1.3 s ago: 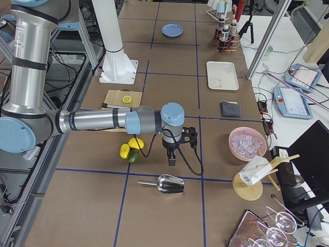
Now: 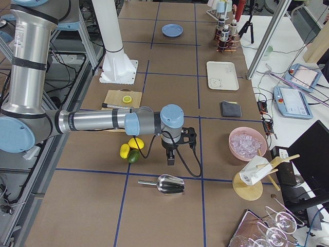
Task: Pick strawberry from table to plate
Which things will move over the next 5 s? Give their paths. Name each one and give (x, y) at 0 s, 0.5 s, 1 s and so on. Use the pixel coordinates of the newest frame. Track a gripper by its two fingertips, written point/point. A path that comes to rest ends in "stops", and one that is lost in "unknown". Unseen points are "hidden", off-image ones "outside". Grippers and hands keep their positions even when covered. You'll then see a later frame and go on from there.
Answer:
blue plate: (172, 30) (172, 30) (172, 30) (172, 30) (172, 31) (173, 37) (174, 46) (174, 57) (170, 70) stops
robot's left gripper: outside/(180, 0) (180, 15)/(176, 17) (178, 23)/(175, 26) (178, 25)/(175, 28) (176, 27)/(176, 28) (175, 28)/(175, 28) (178, 35)/(178, 35) (171, 56)/(171, 56) (168, 64)/(168, 64) stops
robot's right gripper: (169, 145)/(170, 162) (168, 143)/(169, 160) (168, 143)/(169, 160) (168, 142)/(169, 160) (168, 142)/(169, 159) (168, 142)/(169, 159) (168, 142)/(170, 159) (169, 141)/(170, 158) (169, 139)/(171, 156) (170, 139)/(171, 155) (169, 137)/(171, 153)

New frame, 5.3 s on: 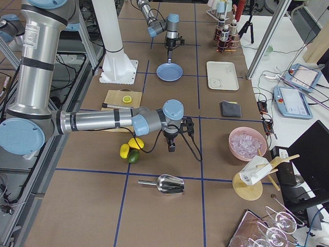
red strawberry: hidden hidden hidden hidden (169, 138) (169, 138) (169, 138) (170, 129) (171, 105) (171, 78) (170, 72)
robot's left gripper: (168, 62)/(168, 64) (168, 61)/(169, 63) (168, 60)/(169, 62) (169, 60)/(169, 62) (169, 59)/(169, 62) (169, 59)/(169, 62) (169, 59)/(169, 62) (169, 58)/(169, 60) (171, 52)/(171, 54) (172, 47)/(171, 49) (172, 45)/(171, 47)
robot's right gripper: (168, 134)/(170, 149) (166, 130)/(168, 144) (167, 130)/(168, 143) (168, 131)/(168, 143) (169, 132)/(169, 144) (169, 134)/(169, 145) (169, 136)/(169, 144) (171, 128)/(171, 132) (175, 98)/(174, 102) (173, 74)/(172, 78) (171, 70)/(169, 73)

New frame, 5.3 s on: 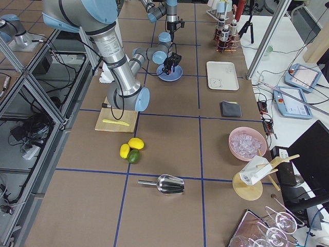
robot's left gripper: (172, 45)/(171, 47) (172, 46)/(171, 48) (172, 46)/(171, 48) (172, 46)/(171, 48) (172, 46)/(171, 48) (172, 45)/(171, 47) (175, 39)/(173, 41) (179, 26)/(176, 29) (184, 11)/(180, 14) outside outside
robot's right gripper: (169, 72)/(168, 75) (170, 72)/(168, 74) (171, 72)/(169, 74) (171, 73)/(169, 75) (171, 71)/(168, 76) (174, 65)/(169, 73) (173, 73)/(168, 82) (172, 93)/(170, 104) (173, 113)/(174, 126) (174, 129)/(175, 144) (173, 143)/(175, 159)

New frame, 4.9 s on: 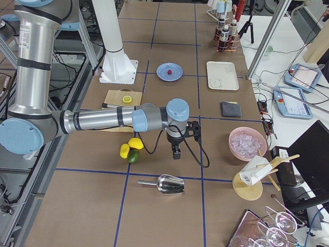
robot's right gripper: (173, 140)/(175, 156) (172, 147)/(175, 164) stops

